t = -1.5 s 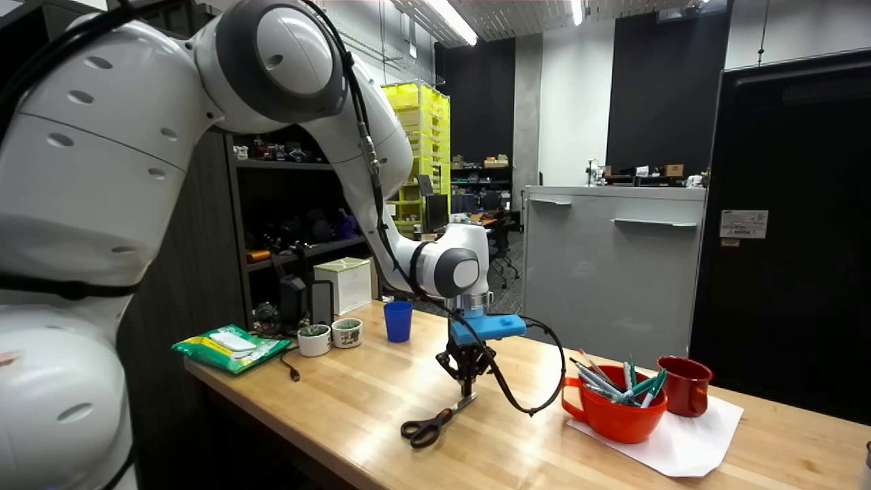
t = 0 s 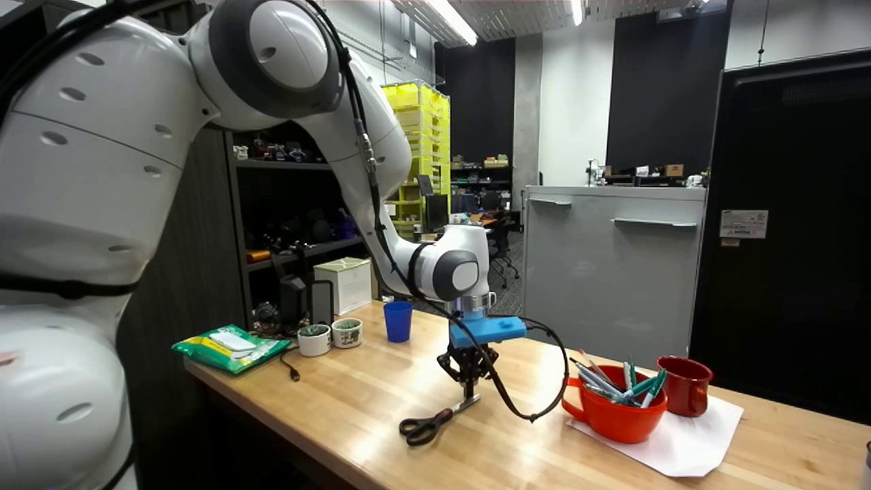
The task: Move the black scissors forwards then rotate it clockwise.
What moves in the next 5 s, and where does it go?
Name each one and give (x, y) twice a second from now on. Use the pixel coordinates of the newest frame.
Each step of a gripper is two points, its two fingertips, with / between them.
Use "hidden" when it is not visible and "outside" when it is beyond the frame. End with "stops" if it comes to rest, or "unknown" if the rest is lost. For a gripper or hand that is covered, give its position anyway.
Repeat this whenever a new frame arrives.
gripper: (469, 397)/(469, 397) (474, 404)/(474, 404) (475, 412)/(474, 412) (471, 419)/(471, 419) (470, 420)/(469, 420) (467, 394)/(467, 394) (434, 366)/(430, 368) (390, 339)/(364, 348) (394, 328)/(352, 334) (408, 331)/(372, 328) (412, 332)/(375, 330)

